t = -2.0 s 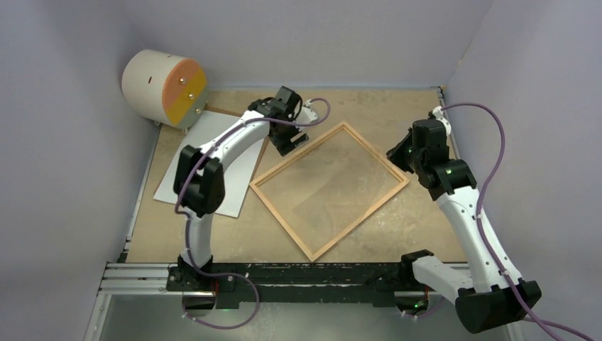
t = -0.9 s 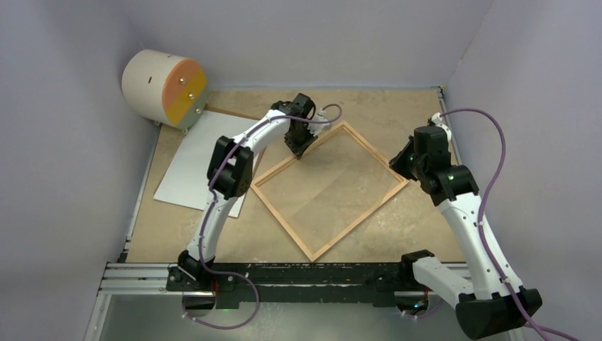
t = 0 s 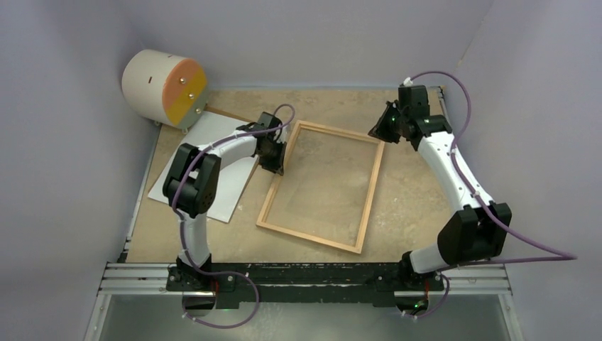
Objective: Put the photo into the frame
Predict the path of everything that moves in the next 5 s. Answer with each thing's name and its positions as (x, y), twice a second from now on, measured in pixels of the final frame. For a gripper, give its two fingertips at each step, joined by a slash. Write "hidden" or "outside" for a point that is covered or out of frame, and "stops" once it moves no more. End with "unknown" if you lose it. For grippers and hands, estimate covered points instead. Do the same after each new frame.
clear plastic sheet: (324, 186) (325, 186) (328, 173) (324, 183) (320, 184) (310, 131) (310, 163) (304, 147) (301, 143) (305, 165) (313, 184)
robot's left gripper: (279, 173)/(283, 173) (276, 179)/(290, 180) (247, 124)/(261, 129) (227, 125)/(242, 132) (231, 142)/(245, 148) (219, 130)/(235, 135) (213, 127)/(229, 132) (214, 130)/(229, 134) (207, 132)/(224, 134) (200, 131)/(218, 133) (229, 153)/(244, 160)
robot's right gripper: (371, 133)/(371, 133) (367, 125)/(367, 125) (334, 105)/(334, 105) (346, 122)/(346, 122) (351, 149)/(351, 149) (334, 107)/(334, 107) (334, 129)/(334, 129) (332, 116)/(332, 116) (318, 127)/(318, 127) (318, 154)/(318, 154) (330, 162)/(331, 163)

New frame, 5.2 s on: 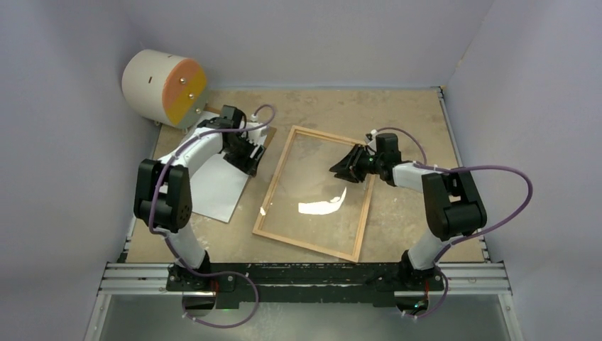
robot's left gripper: (242, 166)/(255, 174) (241, 171)/(254, 180) (240, 176)/(252, 185) (240, 177)/(252, 186) (241, 177)/(253, 186) (242, 177)/(254, 187) (242, 177)/(254, 187) (242, 177)/(254, 187) (243, 156)/(257, 168) (244, 159)/(257, 170) (246, 161)/(262, 173)
robot's right gripper: (331, 169)/(335, 174) (333, 171)/(349, 185) (335, 192)/(353, 205) (328, 201)/(343, 215) (328, 208)/(340, 221) (327, 203)/(334, 214) (331, 201)/(332, 203) (327, 196)/(327, 196) (334, 190)/(334, 190) (343, 193)/(343, 193) (345, 196)/(345, 196)

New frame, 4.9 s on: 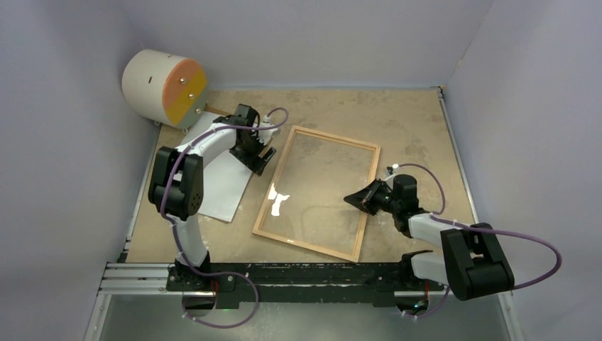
clear plastic sheet: (319, 192) (319, 192) (319, 192) (319, 191) (317, 188) (314, 185) (314, 186) (311, 180) (309, 171) (311, 176) (314, 186)
robot's left gripper: (246, 161)/(261, 174) (248, 163)/(263, 176) (248, 163)/(264, 176) (250, 166)/(265, 178) (250, 165)/(264, 177) (241, 161)/(256, 171) (241, 161)/(257, 171) (243, 165)/(258, 174) (231, 154)/(248, 161) (236, 161)/(252, 169) (245, 167)/(261, 176)
robot's right gripper: (345, 197)/(345, 197) (347, 191)/(347, 191) (349, 195)/(349, 195) (349, 194)/(349, 194) (343, 181)/(343, 181) (335, 168)/(335, 168) (337, 176)/(337, 176) (329, 168)/(329, 168) (331, 159)/(331, 159) (339, 188)/(339, 188) (339, 189)/(339, 189)

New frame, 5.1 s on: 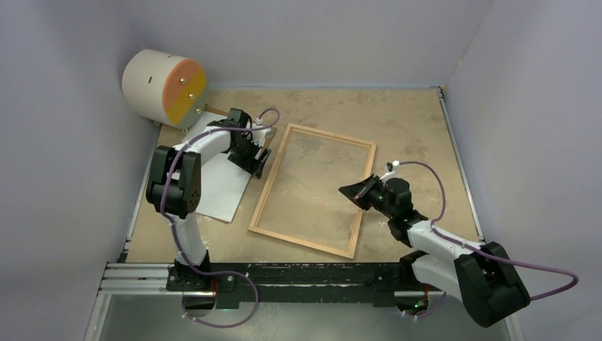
clear plastic sheet: (315, 189) (315, 189) (315, 189) (314, 188) (312, 188) (309, 187) (307, 186) (304, 186) (303, 188) (303, 190) (305, 193)
robot's right gripper: (339, 189)/(339, 189) (335, 188)/(335, 188) (335, 187)/(335, 187) (336, 183)/(336, 183) (332, 180)/(332, 180) (329, 180)/(329, 180) (322, 179)/(322, 179) (314, 172)/(314, 172) (309, 173)/(309, 173) (316, 182)/(316, 182) (327, 191)/(327, 191)

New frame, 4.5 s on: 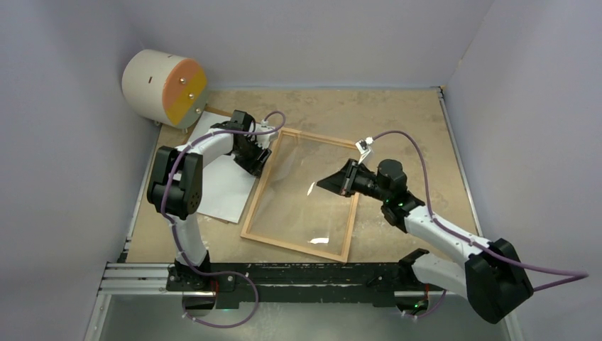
robot's right gripper: (317, 183)/(317, 183) (328, 192)/(328, 192) (331, 194)/(331, 194) (325, 192)/(325, 192) (324, 199)/(326, 199) (327, 199)/(337, 202) (331, 199)/(340, 202) (332, 195)/(340, 198) (333, 193)/(344, 195) (338, 192)/(356, 194) (339, 192)/(355, 195)

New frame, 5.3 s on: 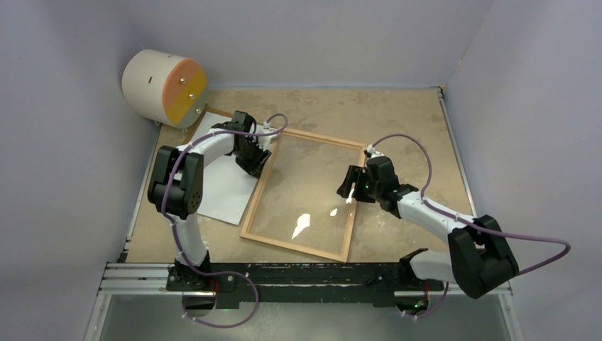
wooden picture frame: (307, 194) (307, 194) (307, 194) (307, 194) (307, 194) (307, 194) (307, 193) (307, 190) (303, 175) stops
clear plastic sheet: (307, 194) (307, 194) (307, 194) (307, 194) (307, 194) (307, 194) (307, 193) (307, 190) (303, 175) stops
robot's left gripper: (254, 172)/(260, 177) (254, 172)/(260, 177) (254, 172)/(260, 177) (254, 172)/(260, 178) (255, 172)/(260, 178) (256, 172)/(261, 177) (257, 172)/(262, 177) (258, 173)/(263, 179) (255, 172)/(260, 179) (255, 169)/(263, 178) (262, 148)/(276, 163)
robot's right gripper: (337, 192)/(353, 195) (328, 194)/(341, 199) (334, 185)/(349, 188) (339, 191)/(353, 194) (336, 189)/(349, 192) (351, 161)/(368, 167) (347, 177)/(363, 185) (346, 172)/(357, 182) (333, 152)/(331, 160) (330, 162)/(327, 167) (319, 163)/(318, 166)

